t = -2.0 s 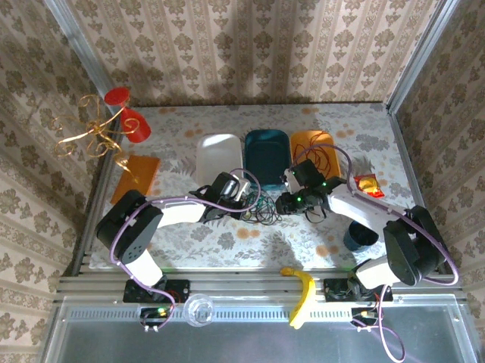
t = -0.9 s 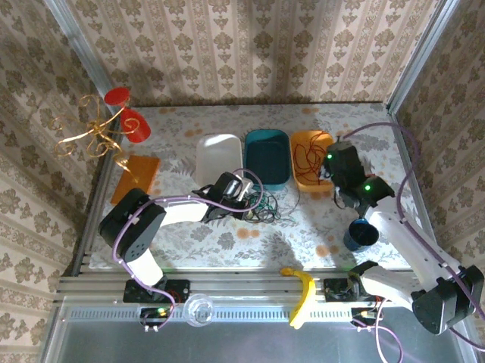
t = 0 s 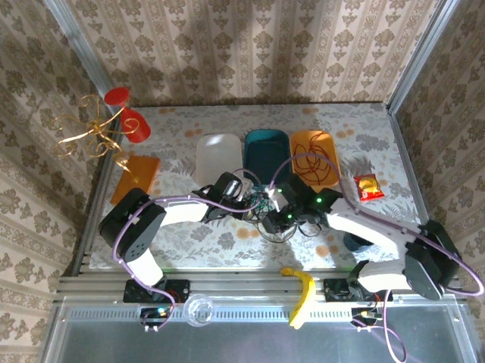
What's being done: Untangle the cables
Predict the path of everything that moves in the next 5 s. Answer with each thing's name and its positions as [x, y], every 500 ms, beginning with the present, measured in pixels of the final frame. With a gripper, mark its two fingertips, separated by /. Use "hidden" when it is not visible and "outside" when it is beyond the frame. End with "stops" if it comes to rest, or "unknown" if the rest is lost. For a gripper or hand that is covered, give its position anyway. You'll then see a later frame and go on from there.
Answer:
black cable: [263, 207] [263, 207] [263, 207] [264, 205] [264, 203] [264, 202] [264, 202] [266, 203] [271, 201] [285, 183] [309, 148]
black cable: [274, 223] [274, 223] [274, 222] [272, 215] [271, 208] [275, 226] [277, 226] [280, 225] [277, 223] [266, 224] [265, 225]
robot's left gripper: [246, 208]/[247, 208] [246, 208]/[247, 208] [245, 208]/[245, 208] [246, 208]/[246, 209] [259, 198]/[260, 198] [245, 207]/[251, 209] [245, 206]/[256, 211] [243, 207]/[254, 212] [240, 206]/[252, 211] [241, 207]/[246, 209] [243, 207]/[243, 207]
robot's right gripper: [266, 226]/[272, 222] [252, 234]/[260, 228] [252, 234]/[259, 230] [262, 217]/[262, 217] [295, 179]/[296, 178] [331, 150]/[332, 150] [268, 208]/[277, 204] [270, 218]/[276, 215] [282, 198]/[282, 198] [300, 168]/[301, 168] [325, 149]/[325, 149]

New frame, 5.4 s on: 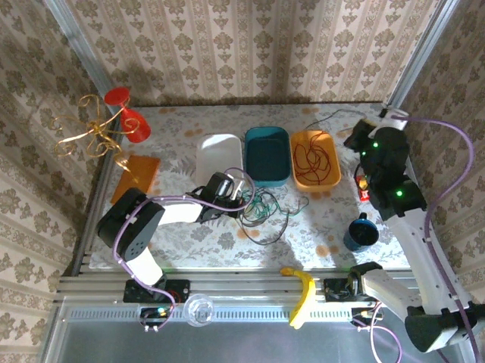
black cable: [327, 121] [351, 129] [284, 135] [270, 145] [264, 144] [267, 142] [271, 146] [269, 156] [268, 160] stops
robot's right gripper: [363, 122]/[364, 122] [351, 117]/[351, 117] [296, 119]/[297, 119] [274, 133]/[274, 133] [259, 133]/[260, 133] [274, 120]/[274, 120] [277, 131]/[278, 131] [273, 155]/[274, 155] [280, 149]/[290, 151] [266, 206]/[275, 202] [244, 235]/[251, 227]

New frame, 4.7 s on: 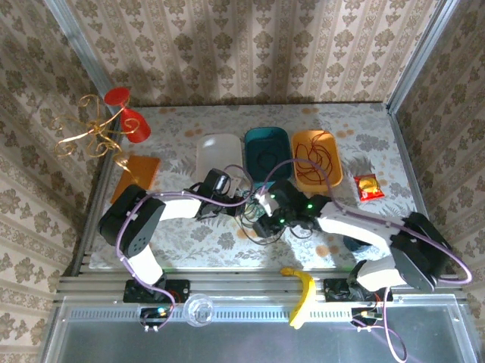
black cable: [264, 225] [264, 226] [264, 224] [279, 210] [278, 213] [276, 213] [275, 200] [273, 200] [271, 205] [272, 208] [273, 210]
robot's right gripper: [256, 229]/[263, 222] [240, 233]/[248, 225] [244, 223]/[244, 223] [283, 193]/[283, 193] [280, 207]/[280, 207] [271, 207]/[275, 206] [275, 195]/[275, 195] [285, 176]/[286, 176] [264, 201]/[266, 200] [261, 205]/[267, 203] [268, 211]/[269, 211]

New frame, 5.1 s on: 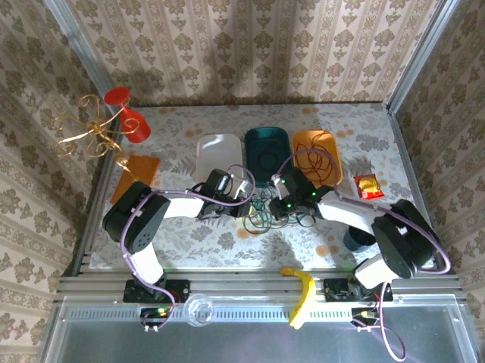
black cable: [273, 210] [282, 165] [304, 113] [271, 139] [268, 153] stops
black cable: [263, 210] [268, 211] [268, 211] [268, 211] [268, 211] [268, 211] [268, 211] [268, 211] [268, 210] [270, 205] [279, 190]
green cable: [271, 211] [277, 212] [277, 212] [277, 212] [277, 212] [277, 212] [277, 212] [277, 212] [277, 212] [278, 213] [264, 223]
robot's right gripper: [272, 209]/[272, 209] [298, 159]/[299, 159] [298, 115]/[299, 115] [268, 134]/[269, 134] [268, 157]/[275, 158] [281, 154]/[290, 154] [261, 200]/[272, 198] [255, 198]/[265, 197] [257, 199]/[260, 199] [282, 173]/[282, 173] [312, 146]/[313, 146]

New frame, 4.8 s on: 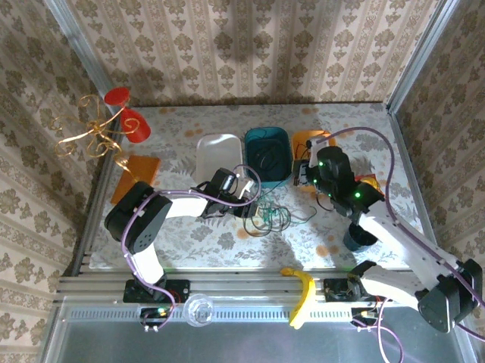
black cable: [272, 198] [290, 177] [287, 155] [279, 132] [273, 142] [266, 152] stops
black cable: [262, 222] [258, 228] [258, 229] [258, 229] [257, 228] [257, 228] [256, 227] [255, 226] [259, 221] [267, 213] [273, 192]
green cable: [280, 216] [241, 233] [233, 237] stops
green cable: [264, 210] [258, 217] [257, 219] [257, 219] [256, 218] [255, 218] [255, 218] [255, 218] [256, 216] stops
robot's left gripper: [251, 209]/[256, 211] [251, 209]/[255, 211] [251, 209]/[253, 209] [248, 207]/[251, 208] [247, 207]/[251, 208] [243, 205]/[247, 206] [239, 204]/[242, 205] stops
robot's right gripper: [296, 162]/[297, 162] [334, 126]/[335, 126] [362, 92]/[363, 92] [306, 86]/[306, 86] [265, 150]/[266, 150] [260, 156]/[271, 156] [264, 189]/[275, 186] [276, 226]/[287, 221] [280, 224]/[284, 223] [288, 206]/[289, 205] [309, 177]/[309, 177]

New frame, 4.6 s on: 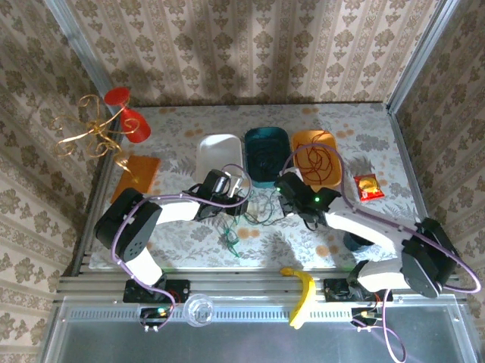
black cable: [269, 212] [274, 187] [278, 162] [281, 144] [274, 151] [267, 159] [264, 160] stops
robot's left gripper: [237, 203]/[246, 206] [237, 203]/[246, 206] [238, 203]/[247, 205] [239, 203]/[247, 205] [239, 203]/[247, 205] [239, 203]/[247, 205] [239, 202]/[247, 205] [239, 202]/[247, 205] [229, 202]/[240, 206] [227, 211]/[237, 214] [229, 202]/[238, 204]
robot's right gripper: [292, 197]/[292, 197] [313, 170]/[314, 170] [327, 128]/[328, 128] [306, 118]/[306, 118] [297, 137]/[297, 137] [279, 155]/[280, 155] [275, 150]/[285, 148] [268, 167]/[278, 164] [258, 210]/[267, 206] [255, 212]/[264, 208] [258, 212]/[258, 212]

